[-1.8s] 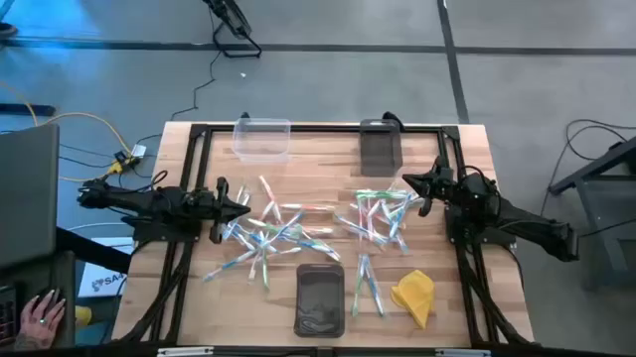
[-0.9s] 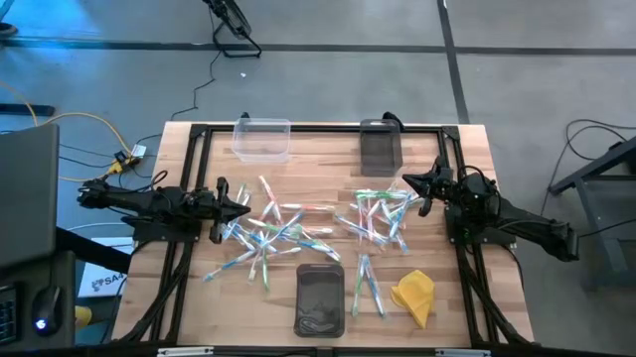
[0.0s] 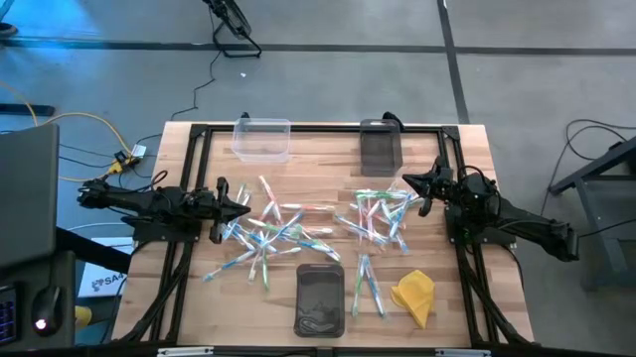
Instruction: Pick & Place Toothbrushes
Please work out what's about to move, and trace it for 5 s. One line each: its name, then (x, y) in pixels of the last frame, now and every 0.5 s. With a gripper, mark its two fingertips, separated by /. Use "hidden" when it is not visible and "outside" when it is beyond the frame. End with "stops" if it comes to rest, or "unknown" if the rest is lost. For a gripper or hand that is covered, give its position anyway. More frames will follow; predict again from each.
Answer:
robot's left gripper: (252, 212)/(252, 212) (252, 212)/(252, 212) (252, 213)/(252, 213) (252, 213)/(252, 213) (252, 213)/(252, 213) (251, 212)/(251, 212) (252, 213)/(252, 213) (252, 206)/(252, 206) (249, 194)/(249, 194) stops
robot's right gripper: (402, 177)/(402, 177) (402, 177)/(402, 177) (402, 177)/(402, 177) (402, 177)/(402, 177) (402, 177)/(402, 177) (402, 177)/(402, 177) (402, 176)/(402, 176) (404, 175)/(404, 175) (404, 168)/(404, 168) (393, 161)/(393, 161) (382, 161)/(382, 161)

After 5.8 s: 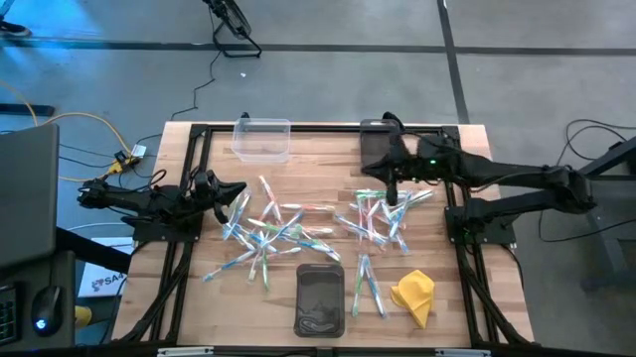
robot's right gripper: (360, 172)/(360, 172) (363, 169)/(363, 169) (373, 185)/(373, 185) (397, 204)/(397, 204) (406, 204)/(407, 204) (402, 209)/(412, 209) (397, 210)/(407, 210) (398, 215)/(408, 215) (398, 212)/(404, 212) stops

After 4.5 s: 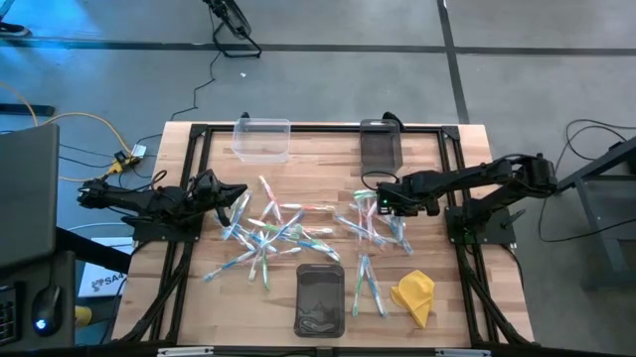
blue wrapped toothbrush: (397, 219) (396, 218) (393, 205) (388, 176) (378, 145) (378, 122) (374, 116) (376, 123) (377, 140) (378, 147) (379, 150)
robot's right gripper: (400, 213)/(401, 213) (399, 213)/(399, 213) (395, 197)/(395, 197) (386, 177)/(386, 177) (382, 141)/(382, 141) (377, 122)/(377, 122) (374, 113)/(374, 113) (376, 121)/(376, 121) (380, 139)/(380, 139) (381, 148)/(381, 148) (379, 149)/(381, 149)

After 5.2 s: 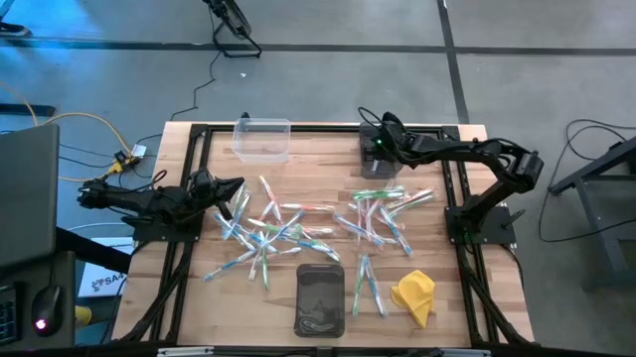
robot's right gripper: (377, 148)/(382, 148) (383, 124)/(387, 124) (381, 113)/(384, 112) (381, 113)/(384, 112) (367, 136)/(369, 134) (383, 174)/(384, 171) (383, 186)/(384, 183) (373, 200)/(374, 197) (369, 200)/(370, 196) stops

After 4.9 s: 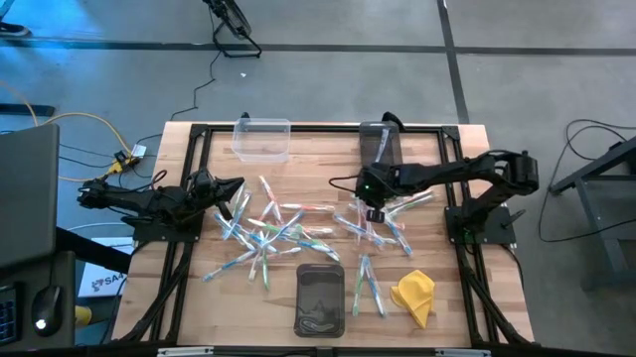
green wrapped toothbrush: (379, 194) (379, 194) hidden hidden hidden hidden hidden hidden hidden hidden (379, 148)
robot's right gripper: (365, 199)/(365, 195) (358, 199)/(358, 195) (354, 203)/(354, 199) (351, 196)/(352, 191) (356, 201)/(357, 192) (353, 201)/(355, 193) (350, 200)/(352, 192) (354, 203)/(355, 195) (354, 198)/(354, 198) (360, 161)/(360, 160) (375, 125)/(375, 125)

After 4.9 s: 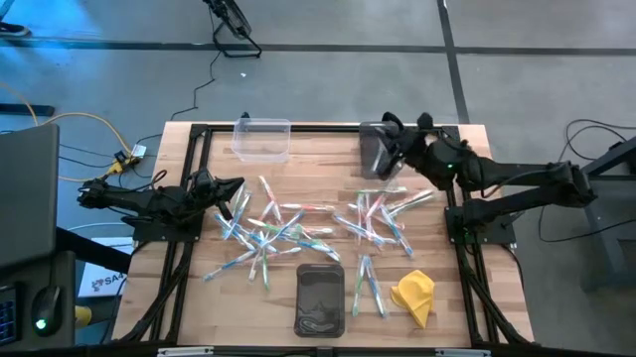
green wrapped toothbrush: (380, 150) (372, 146) (358, 147) (341, 146) (337, 151) (335, 157) (335, 157) (336, 157) (332, 157) (323, 159) (321, 159)
robot's left gripper: (244, 180)/(244, 180) (242, 176)/(242, 176) (239, 172)/(239, 172) (248, 176)/(248, 176) (272, 172)/(272, 172) (296, 168)/(296, 168) (319, 167)/(319, 167) (322, 160)/(322, 163) (322, 159)/(322, 170) (322, 159)/(322, 170) (328, 163)/(328, 174)
robot's right gripper: (375, 129)/(375, 129) (376, 120)/(376, 120) (352, 127)/(353, 126) (337, 122)/(337, 122) (335, 126)/(335, 126) (332, 135)/(332, 135) (332, 135)/(332, 134) (332, 136)/(332, 136) (326, 138)/(327, 137) (321, 136)/(321, 136) (319, 137)/(319, 136)

